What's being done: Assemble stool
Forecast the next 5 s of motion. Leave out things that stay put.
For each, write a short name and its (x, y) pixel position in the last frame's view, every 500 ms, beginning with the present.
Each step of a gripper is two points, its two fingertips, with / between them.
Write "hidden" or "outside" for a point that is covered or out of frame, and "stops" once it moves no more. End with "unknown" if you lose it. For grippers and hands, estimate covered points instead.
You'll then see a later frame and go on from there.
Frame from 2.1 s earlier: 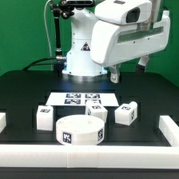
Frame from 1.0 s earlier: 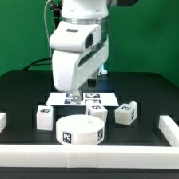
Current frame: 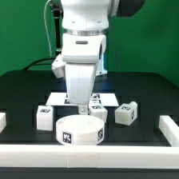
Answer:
round white stool seat: (80, 131) (80, 131) (80, 132) (80, 132) (80, 132) (80, 132) (81, 131) (95, 133) (119, 134) (135, 137) (142, 139)
gripper: (83, 111)/(86, 97) (85, 122)/(86, 106) (84, 124)/(84, 108) (77, 123)/(79, 108) (80, 128)/(81, 112) (78, 126)/(79, 117) (78, 126)/(79, 117) (92, 127)/(92, 118) (118, 127)/(118, 119) (137, 133)/(137, 125) (140, 132)/(140, 123)

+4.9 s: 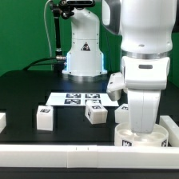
gripper: (140, 133)/(140, 124) (139, 135)/(140, 121) (136, 113)/(138, 100) (108, 102)/(117, 91) (101, 102)/(119, 94) (100, 101)/(125, 95) (98, 103)/(128, 101) (103, 102)/(132, 103) (102, 103)/(130, 104) (102, 102)/(130, 104) (108, 103)/(136, 105)

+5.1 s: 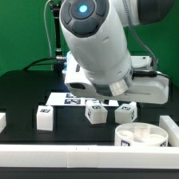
white stool leg: (126, 113) (126, 113) (126, 113) (126, 114) (131, 98) (134, 88) (136, 92) (140, 90) (148, 91) (156, 101) (158, 107)
gripper: (109, 103)/(137, 105) (112, 107)/(140, 110) (114, 110)/(141, 113) (120, 111)/(134, 112) (124, 97)/(139, 96) (126, 84)/(141, 83) (127, 86)/(144, 84) (128, 85)/(146, 82) (134, 81)/(153, 78) (146, 91)/(165, 89) (145, 97)/(163, 96)

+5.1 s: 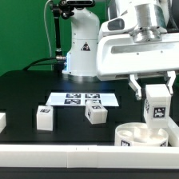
white stool leg: (157, 109) (159, 113) (159, 116) (158, 117) (157, 117) (156, 117) (156, 117) (156, 117) (156, 117) (156, 117) (158, 118)
gripper: (145, 98)/(163, 97) (147, 102)/(165, 100) (147, 106)/(165, 105) (147, 107)/(165, 105) (138, 108)/(172, 105) (127, 91)/(164, 87) (128, 94)/(165, 89) (137, 94)/(174, 88) (142, 101)/(177, 97) (143, 110)/(177, 105) (151, 109)/(170, 106)

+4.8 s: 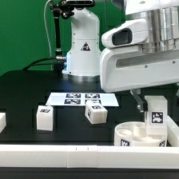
round white stool seat: (141, 138) (145, 139) (147, 140) (149, 141) stops
white stool leg: (156, 117) (160, 118) (164, 119) (166, 120) (168, 121) stops
gripper: (146, 110)/(174, 106) (151, 109)/(170, 106) (151, 109)/(171, 108) (155, 108)/(171, 109) (160, 108)/(170, 111) (158, 104)/(177, 110) (156, 102)/outside (160, 102)/outside (161, 103)/outside (166, 105)/outside (172, 109)/outside

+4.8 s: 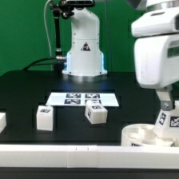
round white stool seat: (149, 141) (149, 141) (148, 140) (147, 139) (144, 138) (144, 138) (146, 138) (147, 139) (148, 140) stops
white stool leg: (169, 121) (169, 121) (168, 120) (167, 120) (165, 120) (165, 120) (166, 120) (165, 121) (165, 121) (164, 121) (163, 121)
gripper: (169, 107)/outside (174, 111)/(173, 102) (174, 118)/(163, 108) (170, 116)/(165, 111) (162, 117)/(165, 111) (158, 116)/(169, 112) (155, 116)/(172, 113) (156, 115)/(176, 114) (156, 114)/(173, 115) (162, 113)/(174, 116) (160, 111)/(176, 115)

